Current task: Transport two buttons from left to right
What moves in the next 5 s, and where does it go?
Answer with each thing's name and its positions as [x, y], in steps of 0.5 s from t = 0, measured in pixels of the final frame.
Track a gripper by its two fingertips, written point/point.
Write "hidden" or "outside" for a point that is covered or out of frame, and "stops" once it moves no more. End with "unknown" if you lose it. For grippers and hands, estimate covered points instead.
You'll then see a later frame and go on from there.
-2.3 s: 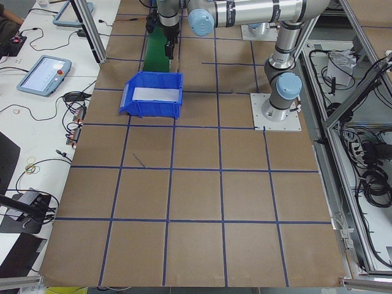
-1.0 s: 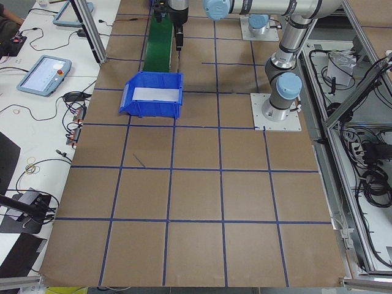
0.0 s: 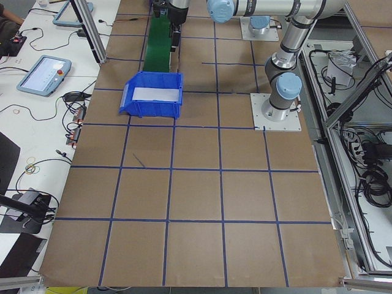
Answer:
robot's left gripper: [172, 52]/[171, 39] [172, 55]/[171, 42] [174, 60]/[170, 49] [178, 62]/[174, 52] [177, 66]/[173, 56] stops
robot's right gripper: [170, 9]/[158, 7] [170, 10]/[158, 8] [169, 9]/[158, 8] [166, 7]/[160, 6] outside outside outside outside outside outside outside

